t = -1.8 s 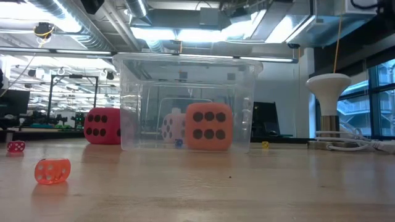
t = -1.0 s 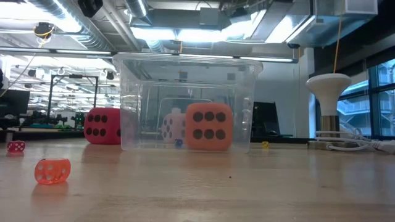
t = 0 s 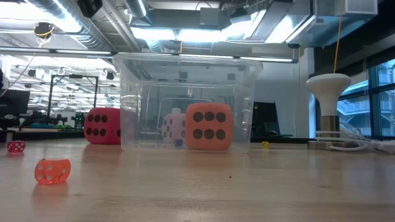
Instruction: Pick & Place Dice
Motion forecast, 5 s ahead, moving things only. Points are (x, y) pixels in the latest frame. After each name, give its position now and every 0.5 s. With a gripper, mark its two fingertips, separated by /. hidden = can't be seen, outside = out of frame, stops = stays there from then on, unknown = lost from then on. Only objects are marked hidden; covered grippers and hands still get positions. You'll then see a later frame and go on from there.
robot's right gripper: outside outside outside outside outside (333, 3)/(337, 10) outside outside outside outside outside

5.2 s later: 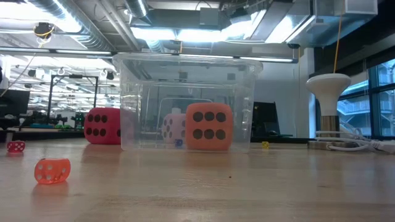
small green die: hidden hidden hidden hidden hidden hidden hidden hidden (175, 52) (164, 72) (167, 67)
robot's left gripper: outside outside outside outside outside outside outside (176, 24)/(177, 24) (178, 48)/(178, 48) (167, 69)/(167, 69) (171, 65)/(171, 62)
robot's right gripper: outside outside outside outside outside outside outside outside outside/(224, 12) stops

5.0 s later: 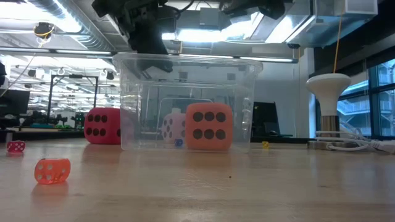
small green die: (167, 67) (162, 123) (159, 146) stops
robot's left gripper: (171, 65)/(171, 62) (174, 66)/(175, 56) (148, 18)/(148, 4) outside outside outside outside outside outside outside outside
robot's right gripper: outside/(226, 13) outside/(226, 13) outside/(232, 20) outside/(241, 12) outside/(243, 7) outside/(246, 2) stops

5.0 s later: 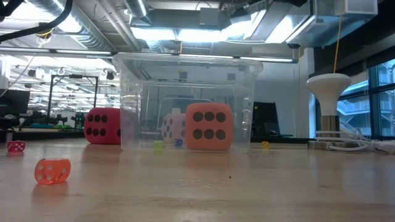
large pink foam die: hidden hidden hidden (157, 2) (163, 33) (164, 66) (159, 96) (156, 101) (154, 104) (151, 117) (154, 120)
robot's left gripper: outside outside outside outside (155, 23)/(155, 19) (158, 53)/(158, 51) (159, 73)/(158, 72) (157, 82)/(156, 81) (157, 81)/(155, 81) (159, 75)/(156, 72) (169, 41)/(170, 33)
robot's right gripper: outside/(249, 3) outside/(249, 3) outside/(249, 3) outside/(249, 3) outside/(249, 3) outside/(249, 3) outside/(249, 3) outside/(249, 2) outside/(249, 2) outside/(249, 2) (249, 1)/(260, 19)

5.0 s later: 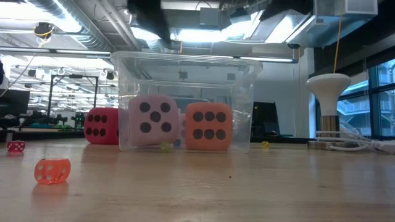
robot's left gripper: (169, 41)/(170, 33) outside outside outside outside outside stops
robot's right gripper: (249, 1)/(260, 19) (272, 50)/(279, 54) (276, 99)/(274, 100) (262, 130)/(259, 129) (263, 144)/(259, 142) (264, 143)/(261, 142) (269, 149)/(267, 148) (266, 148)/(266, 148) (265, 148)/(265, 148) stops

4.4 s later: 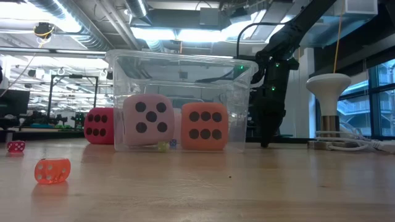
small yellow die: hidden hidden hidden hidden (246, 32) (229, 25) (212, 34) (201, 58) (191, 82) (191, 88) (192, 89)
robot's right gripper: (262, 148)/(262, 148) (261, 148)/(262, 148) (263, 139)/(264, 139) (271, 102)/(273, 103) (254, 48)/(256, 51) (226, 25)/(227, 29) (203, 30)/(205, 33) (192, 66)/(193, 68) (188, 88)/(190, 90) (182, 83)/(190, 91) (179, 82)/(190, 91)

